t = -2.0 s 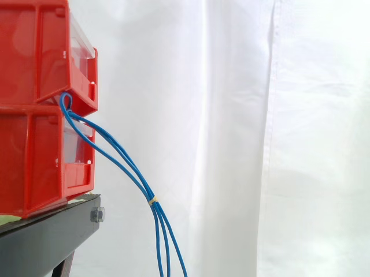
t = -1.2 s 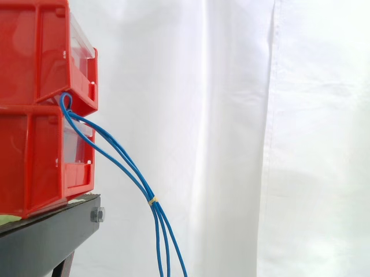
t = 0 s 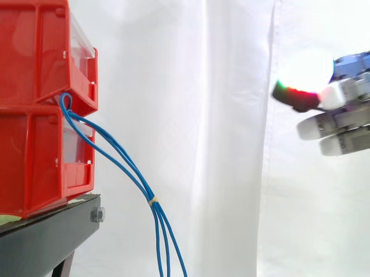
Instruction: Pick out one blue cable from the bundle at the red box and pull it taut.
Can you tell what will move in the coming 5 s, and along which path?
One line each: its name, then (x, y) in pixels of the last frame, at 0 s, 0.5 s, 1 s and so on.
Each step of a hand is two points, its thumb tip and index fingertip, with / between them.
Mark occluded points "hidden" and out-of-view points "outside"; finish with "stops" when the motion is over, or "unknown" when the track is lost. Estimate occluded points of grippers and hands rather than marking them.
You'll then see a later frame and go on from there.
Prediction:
blue cable bundle: (145, 188) (145, 188) (145, 188) (145, 188) (145, 188) (146, 188) (149, 189) (152, 189) (154, 188) (156, 188) (161, 189)
robot hand with glowing fingertips: (369, 0)/(292, 72) (324, 28)/(234, 109) (258, 83)/(167, 158) (231, 111)/(136, 186) (204, 139)/(104, 215) (190, 150)/(86, 227) (191, 143)/(91, 217) (186, 150)/(99, 213) (190, 149)/(106, 212) (190, 155)/(115, 213) (190, 171)/(127, 213)

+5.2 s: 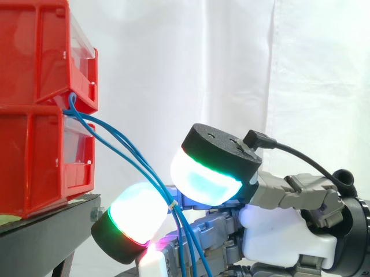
blue cable bundle: (162, 189) (168, 188) (169, 179) (169, 171) (170, 162) (198, 130) (209, 125) (213, 124) (219, 117) (220, 121) (220, 122)
robot hand with glowing fingertips: (190, 177)/(132, 214) (187, 171)/(139, 212) (181, 160)/(137, 198) (175, 150)/(135, 184) (168, 139)/(132, 170) (194, 110)/(166, 139) (209, 108)/(186, 138) (217, 111)/(191, 137) (227, 108)/(195, 128) (232, 115)/(196, 133) (229, 112)/(198, 134)

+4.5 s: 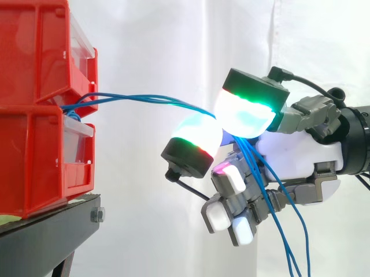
robot hand with glowing fingertips: (232, 115)/(196, 133) (229, 112)/(198, 134) (226, 109)/(201, 136) (227, 110)/(202, 137) (227, 110)/(203, 137) (215, 101)/(203, 138) (223, 107)/(205, 138) (231, 111)/(208, 137) (236, 114)/(210, 136) (234, 110)/(207, 137) (225, 105)/(205, 138)

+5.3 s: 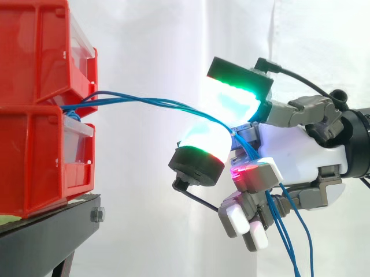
robot hand with glowing fingertips: (219, 105)/(205, 138) (224, 110)/(209, 141) (225, 109)/(209, 141) (227, 109)/(210, 141) (225, 108)/(209, 141) (221, 107)/(206, 139) (218, 106)/(203, 138) (216, 105)/(201, 136) (215, 104)/(200, 135) (215, 102)/(200, 134) (214, 100)/(199, 133)

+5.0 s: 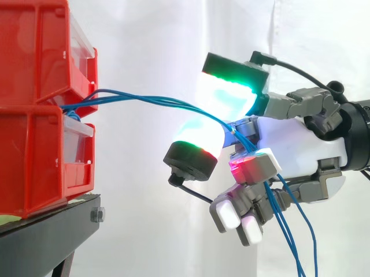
robot hand with glowing fingertips: (214, 100)/(199, 133) (213, 103)/(199, 136) (219, 110)/(201, 140) (228, 111)/(201, 139) (228, 111)/(201, 138) (227, 111)/(201, 138) (225, 110)/(201, 138) (227, 109)/(201, 138) (223, 104)/(197, 133) (220, 93)/(197, 133) (223, 102)/(199, 132)

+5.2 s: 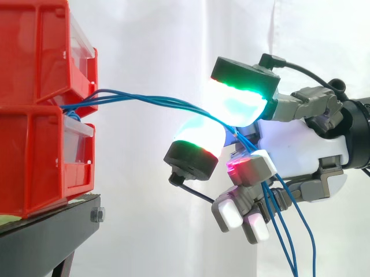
blue cable bundle: (221, 122) (223, 121) (229, 121) (226, 121) (226, 122) (225, 124) (225, 125) (225, 127) stops
robot hand with glowing fingertips: (224, 106)/(199, 132) (227, 104)/(202, 130) (236, 112)/(207, 127) (238, 113)/(206, 125) (232, 104)/(201, 126) (227, 96)/(196, 127) (222, 96)/(194, 128) (219, 102)/(193, 131) (217, 107)/(194, 133) (219, 107)/(196, 134) (222, 108)/(198, 134)

